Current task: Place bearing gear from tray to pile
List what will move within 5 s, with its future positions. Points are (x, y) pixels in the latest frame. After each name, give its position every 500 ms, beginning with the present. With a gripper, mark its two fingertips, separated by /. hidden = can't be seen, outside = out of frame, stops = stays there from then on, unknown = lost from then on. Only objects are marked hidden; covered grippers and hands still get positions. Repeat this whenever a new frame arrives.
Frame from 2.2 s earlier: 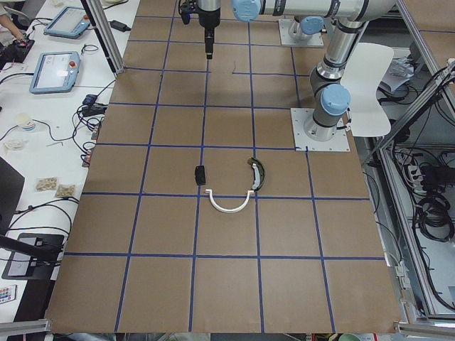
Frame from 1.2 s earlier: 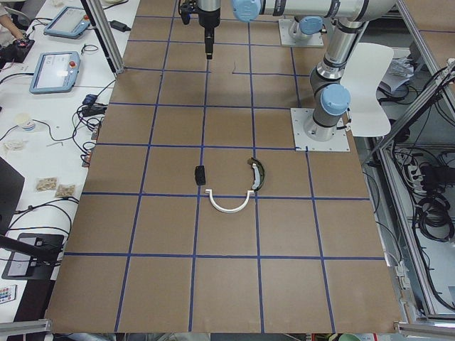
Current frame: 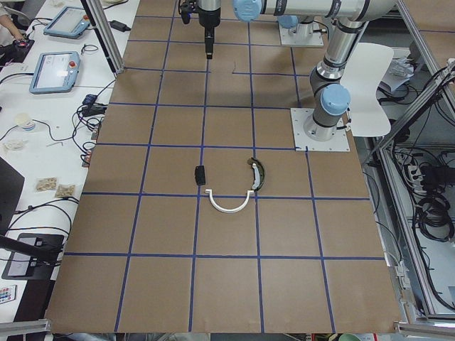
small black bearing gear: hidden hidden hidden hidden hidden hidden hidden hidden hidden (216, 59) (220, 69)
robot's right gripper: outside outside outside outside outside outside outside outside (205, 12)/(207, 10) (213, 50)/(215, 48) (222, 73)/(224, 71)

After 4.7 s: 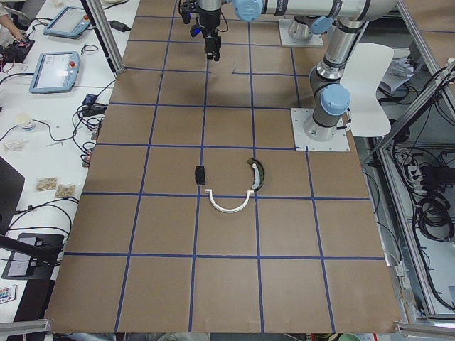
small black bearing gear: (216, 59) (221, 73) (222, 75) (222, 75) (222, 75) (222, 75) (222, 75) (221, 75) (220, 75) (217, 89) (212, 118)
robot's left gripper: (210, 59)/(210, 45) (210, 60)/(210, 45) (211, 60)/(211, 46) (212, 60)/(212, 47) (214, 63)/(213, 51) (220, 70)/(219, 58) (223, 77)/(222, 66) (223, 80)/(223, 70) (222, 77)/(222, 74) (214, 81)/(214, 79) (205, 111)/(206, 108)
robot's right gripper: (218, 61)/(220, 58) (222, 75)/(225, 73) (209, 64)/(216, 57) (196, 21)/(203, 14) outside outside outside outside outside outside outside

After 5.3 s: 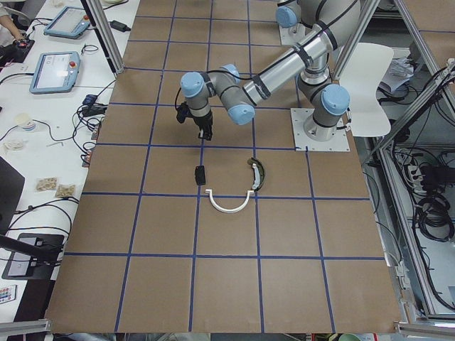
small black bearing gear: (208, 138) (212, 159) (215, 168) stops
small black bearing gear: hidden (200, 6) (205, 30) hidden hidden hidden (220, 78) stops
robot's left gripper: (209, 140)/(211, 136) (213, 163)/(214, 158) (216, 171)/(217, 162) (209, 167)/(211, 148) (201, 135)/(202, 118) (205, 98)/(204, 84) (214, 84)/(213, 72) (219, 84)/(218, 73) (220, 84)/(219, 73) (220, 83)/(220, 76) (219, 82)/(220, 78)
robot's right gripper: outside outside (205, 37)/(207, 35) (218, 66)/(220, 63) (220, 74)/(223, 69) (202, 50)/(209, 42) (202, 12)/(207, 3) outside outside outside outside

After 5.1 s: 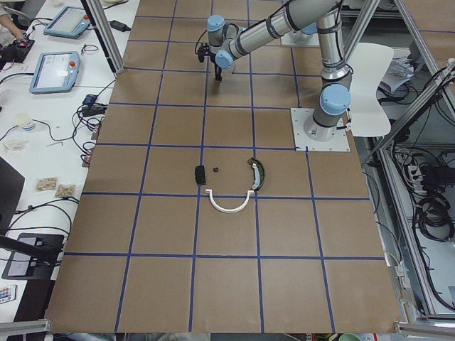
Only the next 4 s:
small black bearing gear: (220, 78) (213, 92) (213, 123) (215, 156) (216, 159) stops
robot's left gripper: (219, 82)/(219, 78) (212, 95)/(212, 91) (211, 140)/(212, 135) (214, 160)/(215, 154) (213, 163)/(215, 158) (206, 151)/(211, 135) (206, 90)/(207, 75) (212, 59)/(213, 45) (215, 56)/(217, 42)

